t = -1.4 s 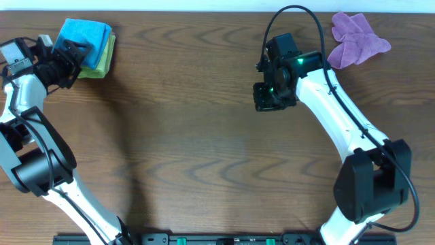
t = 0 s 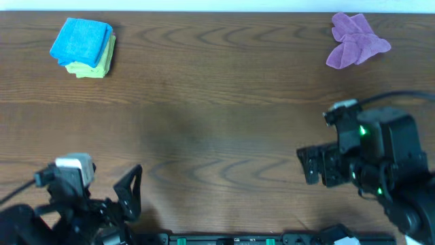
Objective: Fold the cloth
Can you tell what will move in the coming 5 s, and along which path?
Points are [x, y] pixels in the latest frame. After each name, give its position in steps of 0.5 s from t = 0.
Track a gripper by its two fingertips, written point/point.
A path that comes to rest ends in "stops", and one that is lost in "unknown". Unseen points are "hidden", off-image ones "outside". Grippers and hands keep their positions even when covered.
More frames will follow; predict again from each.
robot's left gripper: [96, 166]/[139, 169] [96, 170]/[139, 172] [107, 165]/[149, 179] [134, 153]/[167, 166] [133, 157]/[165, 166] stops
robot's right gripper: [299, 154]/[340, 143] [301, 159]/[344, 148] [301, 159]/[344, 148] [301, 159]/[344, 149] [302, 159]/[344, 149] [301, 159]/[344, 148] [303, 146]/[347, 134] [311, 158]/[351, 155] [300, 169]/[335, 167] stops

